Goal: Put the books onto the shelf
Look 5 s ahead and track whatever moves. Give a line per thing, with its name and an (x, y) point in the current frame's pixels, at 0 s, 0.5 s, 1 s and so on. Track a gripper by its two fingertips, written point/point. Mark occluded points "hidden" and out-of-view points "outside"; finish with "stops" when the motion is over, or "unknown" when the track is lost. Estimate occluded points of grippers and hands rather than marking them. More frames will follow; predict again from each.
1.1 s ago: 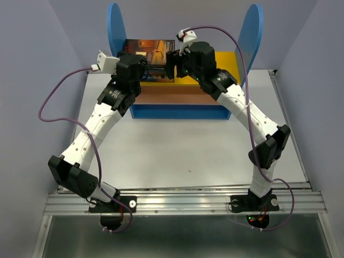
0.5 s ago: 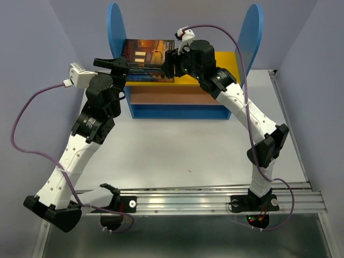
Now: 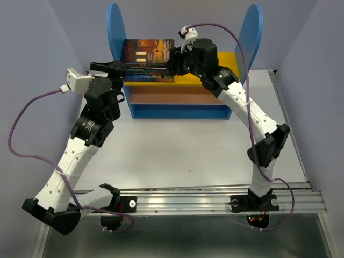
robot's left gripper: (111, 78)/(117, 61) (115, 79)/(122, 62) (116, 80)/(124, 63) (116, 81)/(124, 63) (115, 82)/(124, 64) (112, 82)/(121, 64) (111, 81)/(120, 63) (111, 81)/(120, 63) (111, 81)/(121, 64) (109, 110)/(121, 95) (107, 131)/(119, 116)
robot's right gripper: (164, 65)/(172, 62) (161, 67)/(173, 62) (160, 67)/(173, 61) (165, 64)/(177, 58) (177, 57)/(181, 55) (175, 60)/(179, 58) (173, 60)/(177, 59) (171, 62)/(174, 60) (181, 57)/(187, 56) (209, 100)/(228, 99) (220, 131)/(238, 135)

